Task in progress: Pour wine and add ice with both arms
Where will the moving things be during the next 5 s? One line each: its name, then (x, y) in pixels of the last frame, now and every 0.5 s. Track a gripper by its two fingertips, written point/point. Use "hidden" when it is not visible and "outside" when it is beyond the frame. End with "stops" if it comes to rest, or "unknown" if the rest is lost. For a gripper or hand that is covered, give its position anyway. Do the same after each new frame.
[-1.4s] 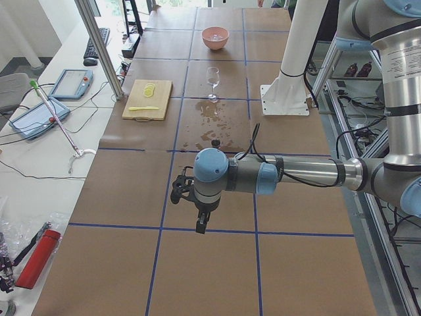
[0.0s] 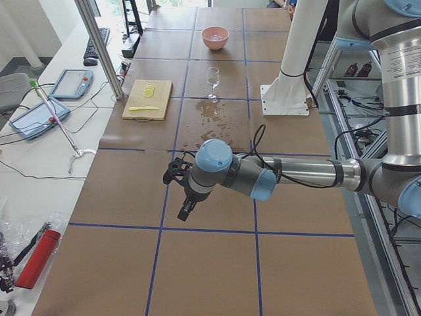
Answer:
robot's left gripper: (183, 216)/(195, 195) (169, 203)/(185, 184) (166, 182)/(183, 166) (173, 160)/(187, 145) (182, 155)/(193, 140) (191, 156)/(199, 141) (200, 154)/(207, 140) (209, 149)/(215, 136) (214, 147)/(220, 134) (214, 149)/(220, 137) (214, 153)/(220, 141)

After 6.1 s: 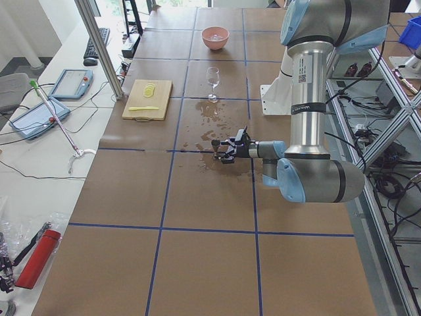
steel jigger: (216, 149) (216, 149) (216, 149) (216, 149) (216, 149) (216, 149) (215, 149) (214, 147) (214, 143) (217, 125) (221, 105)
robot's left gripper: (215, 157)/(220, 144) (211, 157)/(216, 144) (209, 157)/(214, 145) (209, 156)/(213, 146) (209, 155)/(213, 146) (209, 154)/(213, 145) (209, 153)/(212, 146) (210, 150)/(211, 147) (210, 147)/(211, 144) (211, 133)/(212, 131) (215, 110)/(217, 108)

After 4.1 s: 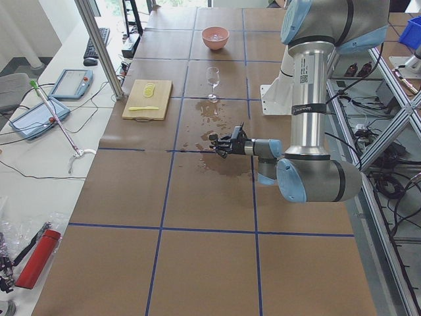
steel jigger: (214, 143) (218, 123) (221, 103) (221, 89) (219, 77) (219, 74) (218, 72) (217, 71) stops
robot's left gripper: (210, 146)/(211, 143) (211, 131)/(213, 129) (215, 107)/(218, 105) (218, 88)/(221, 87) (216, 79)/(219, 78) (215, 75)/(218, 74) (214, 76)/(217, 75) (214, 76)/(217, 75) stops

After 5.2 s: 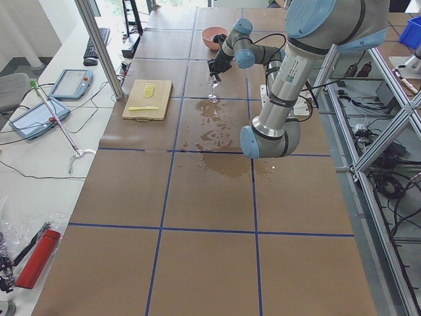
steel jigger: (214, 70) (214, 71) (213, 73) (213, 73) (214, 73) (213, 69) (211, 66) (205, 75) (203, 89) (205, 108) (208, 127)
robot's left gripper: (211, 77)/(214, 77) (209, 76)/(212, 77) (208, 76)/(211, 77) (209, 77)/(212, 78) (209, 75)/(212, 77) (209, 73)/(212, 75) (205, 65)/(208, 67) (197, 74)/(201, 75) (198, 98)/(201, 97) (193, 124)/(196, 122) (201, 134)/(202, 131)

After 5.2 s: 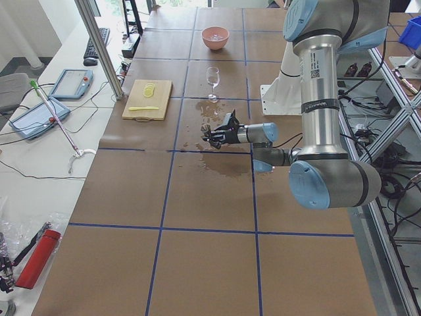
steel jigger: (209, 135) (212, 141) (213, 143) (213, 145) (214, 146) (215, 147) stops
robot's left gripper: (204, 139)/(205, 136) (206, 145)/(207, 141) (207, 147)/(208, 144) (208, 149)/(209, 146) (209, 150)/(209, 147) (208, 150)/(209, 147) (208, 151)/(209, 148) (208, 152)/(210, 147) (208, 153)/(210, 146) (208, 154)/(211, 140) (208, 150)/(212, 135)

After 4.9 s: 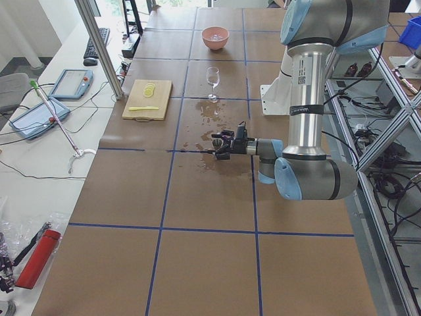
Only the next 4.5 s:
robot's left gripper: (208, 151)/(212, 136) (209, 138)/(214, 124) (207, 127)/(214, 114) (187, 126)/(197, 118) (160, 142)/(175, 135) (147, 168)/(162, 155) (154, 201)/(165, 183) (177, 231)/(185, 209) (189, 238)/(199, 215) (190, 233)/(199, 210)

